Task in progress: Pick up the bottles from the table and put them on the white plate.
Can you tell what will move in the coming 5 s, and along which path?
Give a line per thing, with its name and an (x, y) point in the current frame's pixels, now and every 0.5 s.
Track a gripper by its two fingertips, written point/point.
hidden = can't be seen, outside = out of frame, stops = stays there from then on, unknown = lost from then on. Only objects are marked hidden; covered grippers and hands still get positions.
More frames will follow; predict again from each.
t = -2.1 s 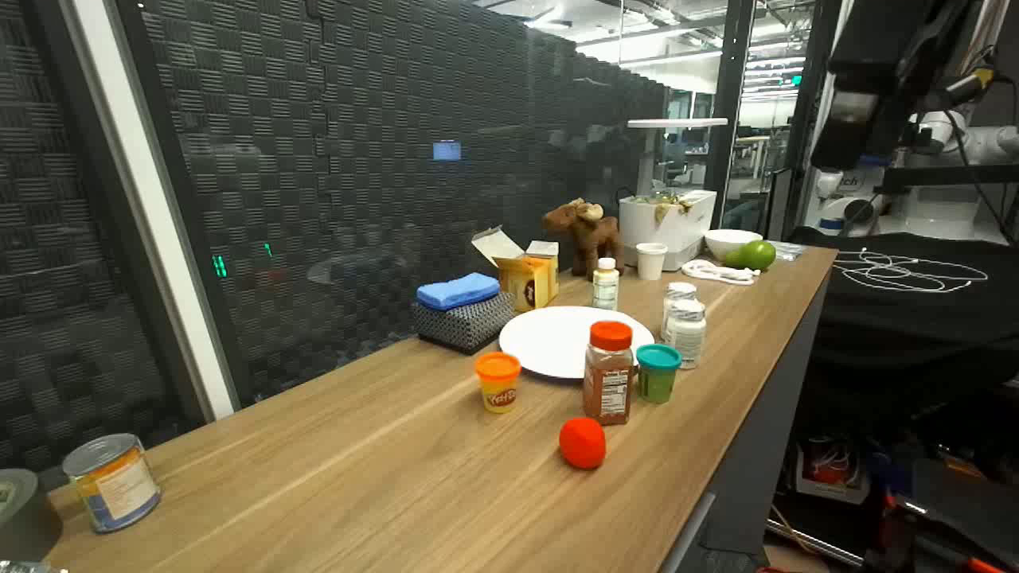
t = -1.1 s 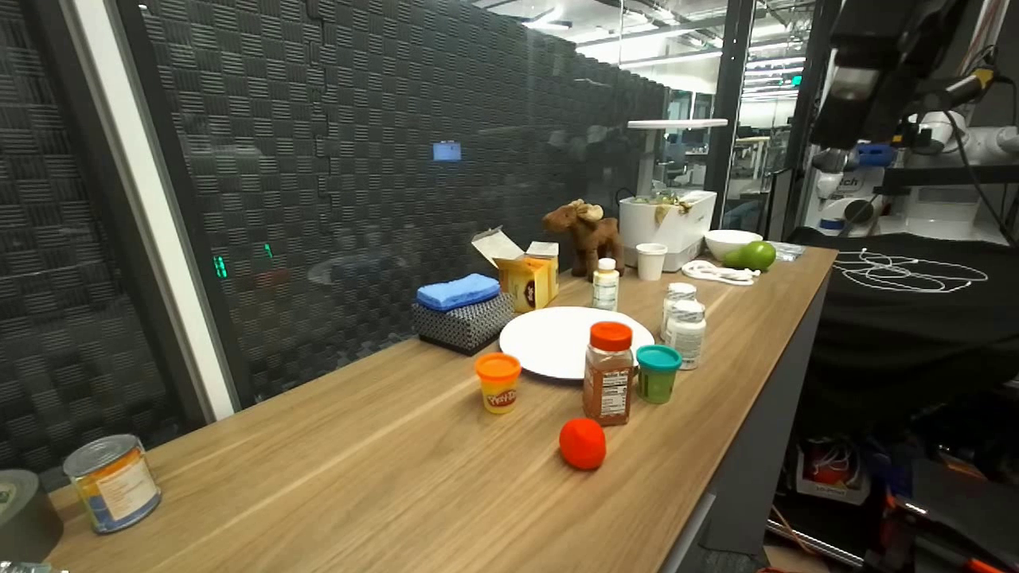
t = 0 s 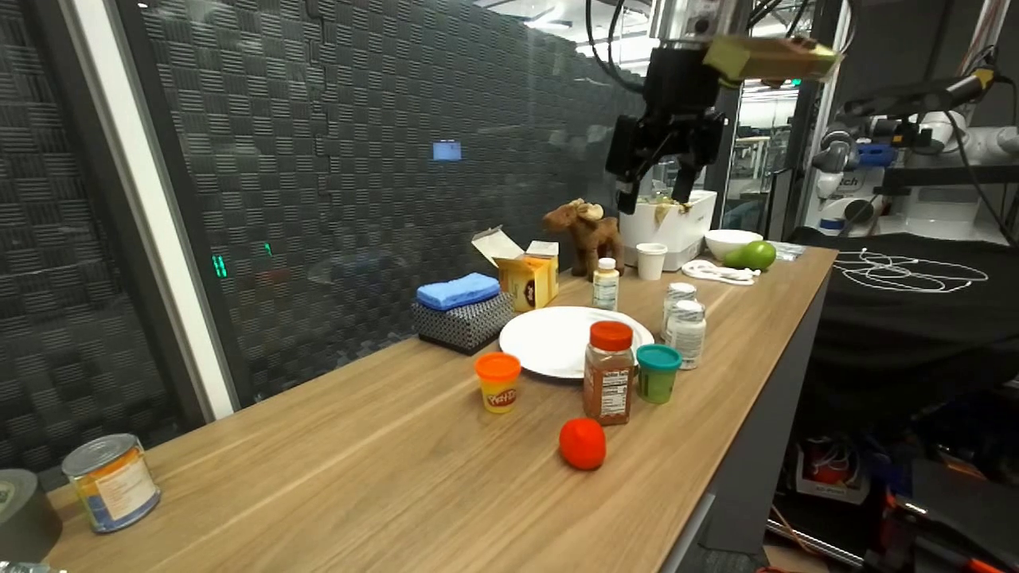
small cream supplement bottle: (605, 285) (605, 285) (605, 285) (606, 285) (601, 276) (589, 267) (574, 275) (566, 297) (556, 310) stops
gripper: (677, 202)/(627, 212) (650, 239)/(603, 250) (638, 251)/(594, 262) (623, 262)/(600, 268) (620, 265)/(605, 269) (601, 233)/(585, 236) (587, 250)/(570, 254) (577, 270)/(561, 275) (568, 283)/(552, 289) (580, 237)/(535, 247) (641, 115)/(586, 119)

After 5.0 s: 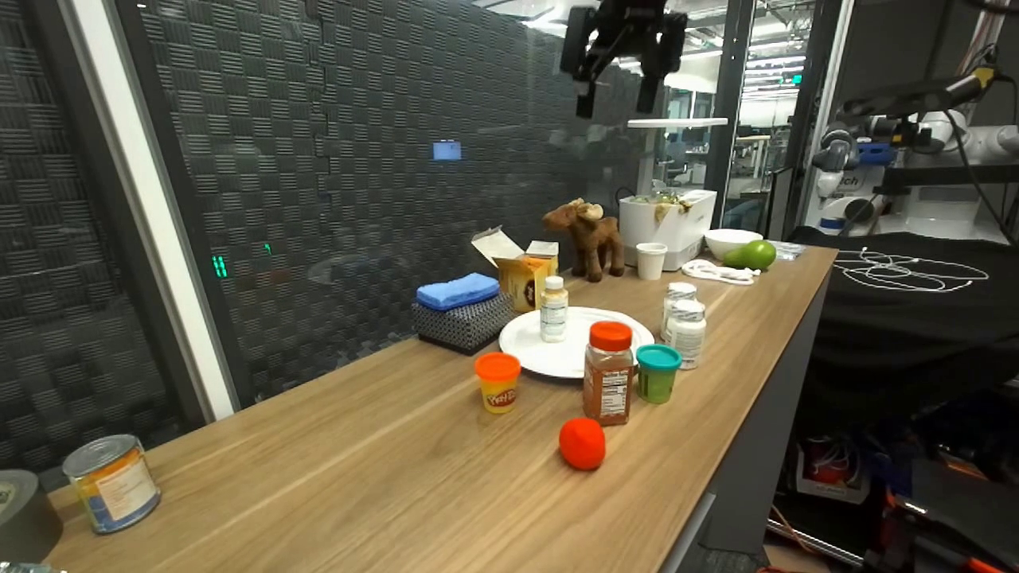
white pill bottle: (678, 312) (678, 312) (678, 312) (678, 312) (678, 312) (678, 312) (678, 310) (676, 292) (674, 274) (637, 273) (609, 303)
gripper: (641, 115)/(586, 119) (748, 30)/(694, 31) (757, 129)/(714, 135) (760, 207)/(720, 219) (750, 254)/(708, 263) (717, 271)/(675, 278) (712, 289)/(671, 299) (696, 296)/(676, 302) (696, 262)/(675, 270) (657, 257)/(637, 266) (629, 292)/(609, 301)

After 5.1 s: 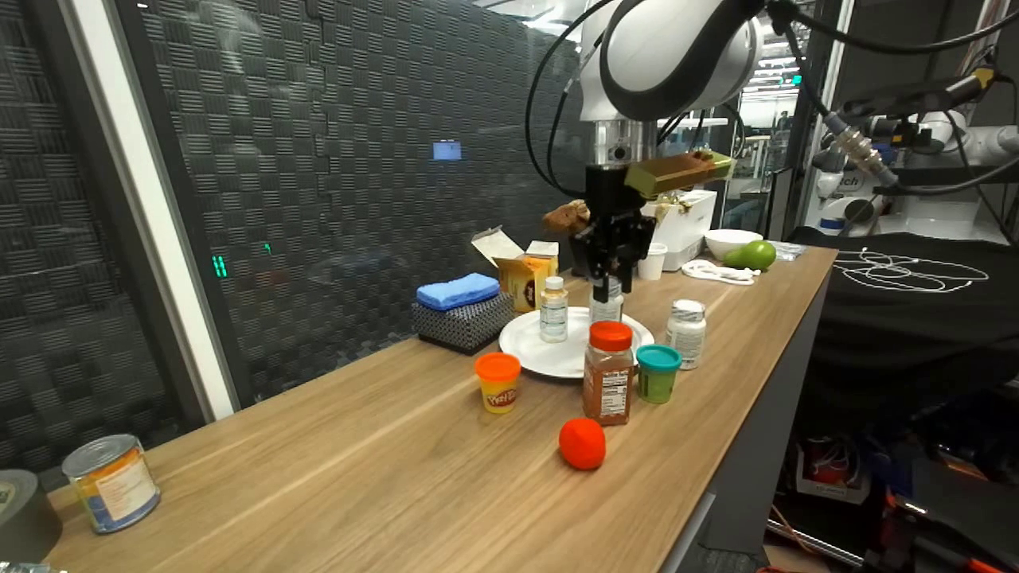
gripper: (623, 292)/(602, 301) (600, 288)/(579, 295) (606, 292)/(583, 300) (617, 233)/(575, 244) (656, 194)/(613, 202) (665, 206)/(621, 215) (707, 240)/(660, 251) (726, 274)/(681, 287) (723, 296)/(682, 309) (704, 306)/(665, 319) (693, 321)/(672, 329)

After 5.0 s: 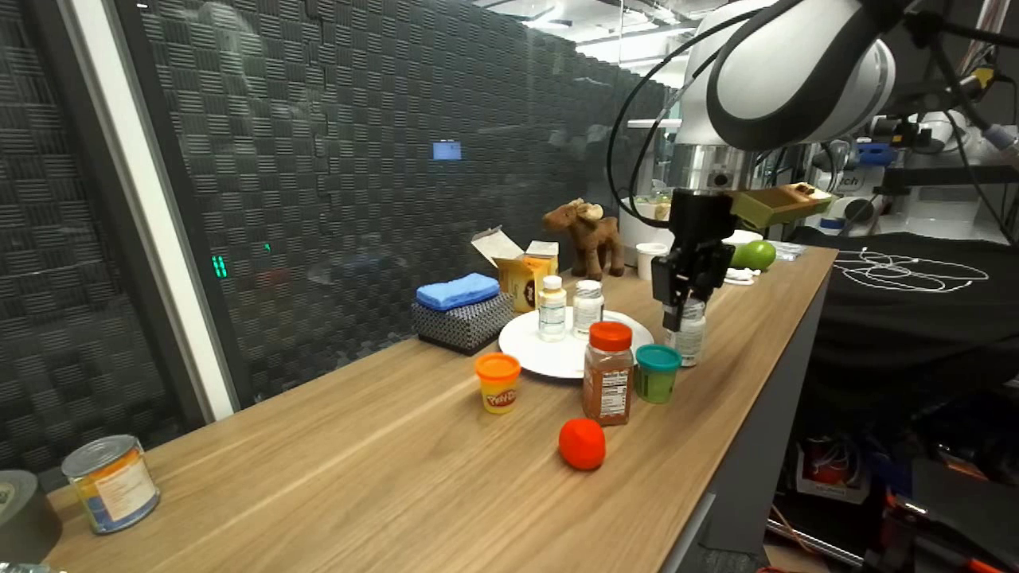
white pill bottle: (685, 333) (671, 310) (653, 307) (633, 309) (613, 310) stops
gripper: (693, 321)/(672, 329) (684, 297)/(662, 305) (651, 296)/(629, 304) (618, 296)/(597, 304) (626, 293)/(604, 304) (645, 283)/(607, 300) (679, 267)/(634, 280) (707, 314)/(670, 334) (715, 328)/(693, 350) (722, 353)/(721, 385) (692, 367)/(694, 408)

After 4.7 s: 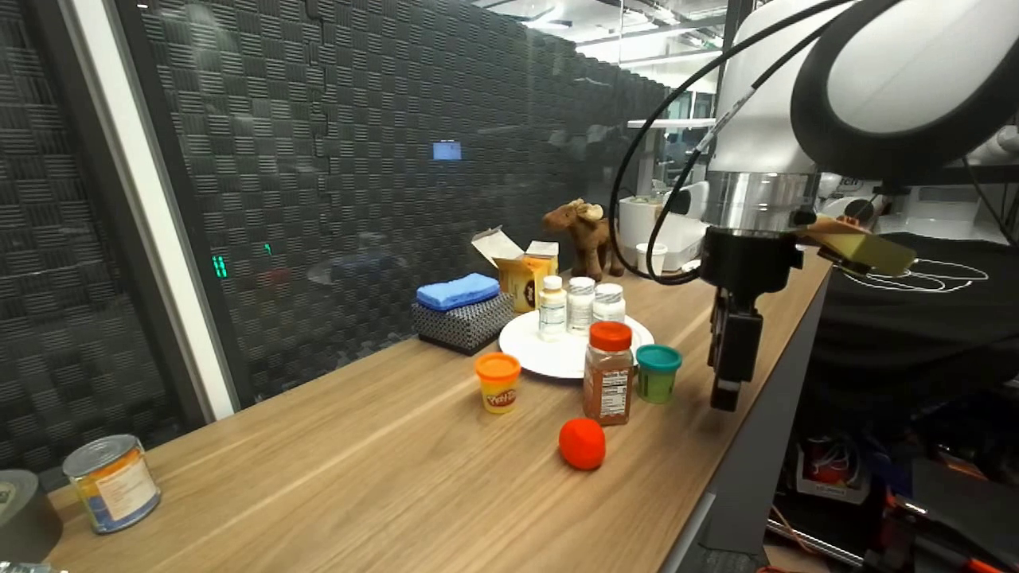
green tub with teal lid: (656, 372) (653, 372) (651, 372) (651, 368) (648, 345) (645, 321) (630, 324) (630, 331) (629, 333) (626, 336) (620, 338)
gripper: (717, 368)/(721, 407) (673, 356)/(670, 397) (658, 349)/(652, 389) (650, 355)/(646, 380) (660, 328)/(655, 347) (647, 310)/(635, 327) (632, 319)/(616, 333) (635, 323)/(618, 336) (635, 326)/(617, 338) (633, 330)/(614, 342) (644, 316)/(607, 333)

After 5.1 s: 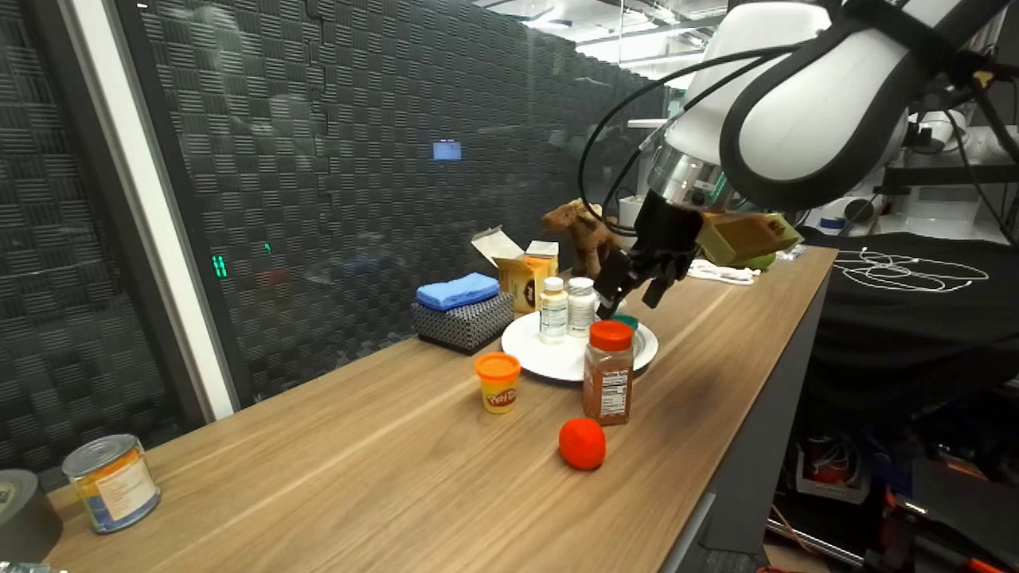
spice jar with red lid: (608, 374) (608, 374) (608, 374) (608, 374) (608, 374) (608, 374) (608, 374) (606, 371) (595, 356) (589, 331) (579, 312)
gripper: (647, 306)/(605, 320) (665, 285)/(606, 302) (648, 275)/(573, 294) (662, 280)/(592, 297) (660, 291)/(585, 297) (663, 310)/(585, 314) (663, 340)/(587, 345) (633, 352)/(593, 354) (624, 347)/(585, 351) (614, 296)/(577, 302) (601, 279)/(567, 284)

